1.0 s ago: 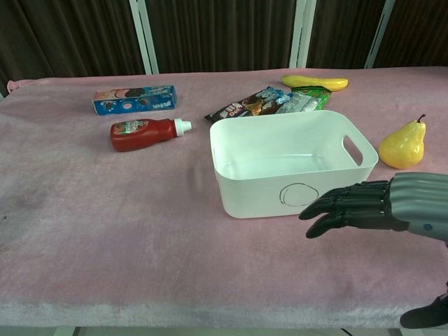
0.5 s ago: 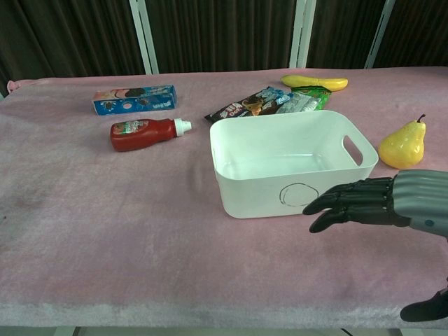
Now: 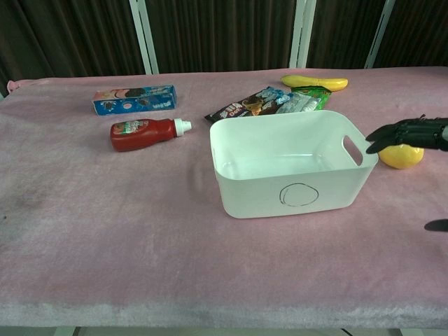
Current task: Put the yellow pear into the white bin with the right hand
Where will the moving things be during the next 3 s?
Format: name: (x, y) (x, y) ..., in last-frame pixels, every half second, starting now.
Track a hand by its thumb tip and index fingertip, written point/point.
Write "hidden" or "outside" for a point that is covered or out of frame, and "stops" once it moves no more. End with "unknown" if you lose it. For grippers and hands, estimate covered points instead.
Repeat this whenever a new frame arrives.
yellow pear: (402, 146) (402, 146) (402, 146) (402, 144) (405, 121) (343, 119) (315, 147)
right robot hand: (425, 227)/(367, 152) (410, 153)/(386, 93) (393, 158)/(378, 104) (392, 164)/(386, 135) (389, 142)/(389, 113) (334, 146)/(322, 108) (338, 162)/(308, 81)

